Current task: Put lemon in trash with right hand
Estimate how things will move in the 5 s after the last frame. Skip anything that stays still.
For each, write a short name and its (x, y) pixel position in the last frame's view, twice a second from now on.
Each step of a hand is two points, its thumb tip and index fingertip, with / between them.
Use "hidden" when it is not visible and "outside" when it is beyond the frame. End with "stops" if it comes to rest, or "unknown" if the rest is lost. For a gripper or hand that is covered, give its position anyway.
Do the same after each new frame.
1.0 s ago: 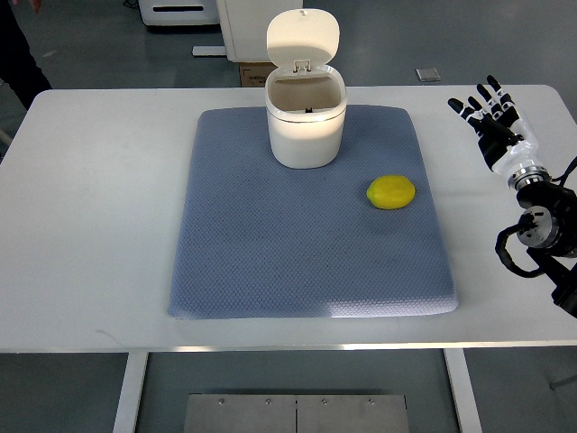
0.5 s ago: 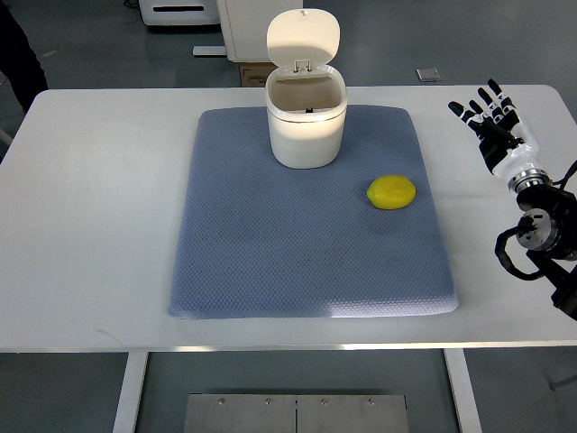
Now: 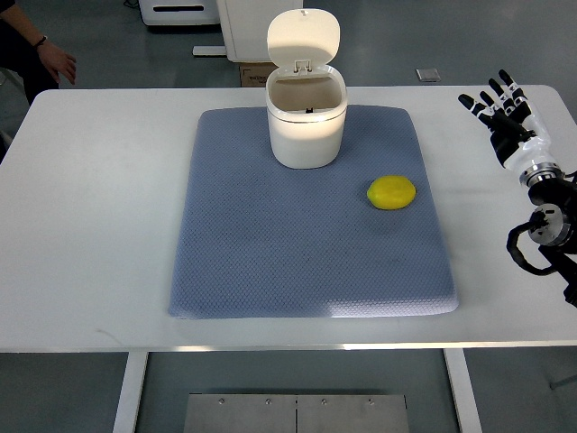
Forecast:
yellow lemon: (391, 192) (391, 192) (391, 192) (391, 192) (391, 192) (391, 192) (391, 192) (391, 192) (391, 193) (396, 179) (459, 139)
black and white robot hand: (460, 97)/(501, 71) (467, 100)/(513, 66) (454, 131)/(493, 82) (431, 175)/(449, 104) (399, 207)/(396, 133) (389, 216)/(380, 145) (396, 223)/(384, 158) (392, 215)/(380, 164) (386, 212)/(376, 174) (389, 195)/(381, 161) (449, 155)/(446, 119)
human hand: (58, 82)/(73, 83) (41, 41)/(61, 45) outside outside outside outside outside outside outside outside outside

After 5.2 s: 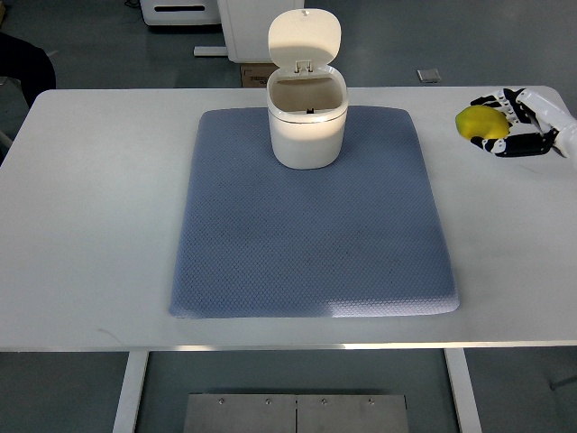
yellow lemon: (482, 124) (477, 80) (365, 53) (313, 66) (317, 63) (320, 68) hidden hidden hidden hidden hidden
black and white robot hand: (472, 140)/(471, 103) (465, 98)/(466, 57) (355, 71)/(353, 30) (304, 83)/(300, 45) (309, 79)/(304, 41) (312, 90)/(307, 39) (314, 102)/(316, 16) (342, 91)/(351, 9) (393, 81)/(413, 1) (430, 91)/(462, 35) (456, 103)/(496, 74)

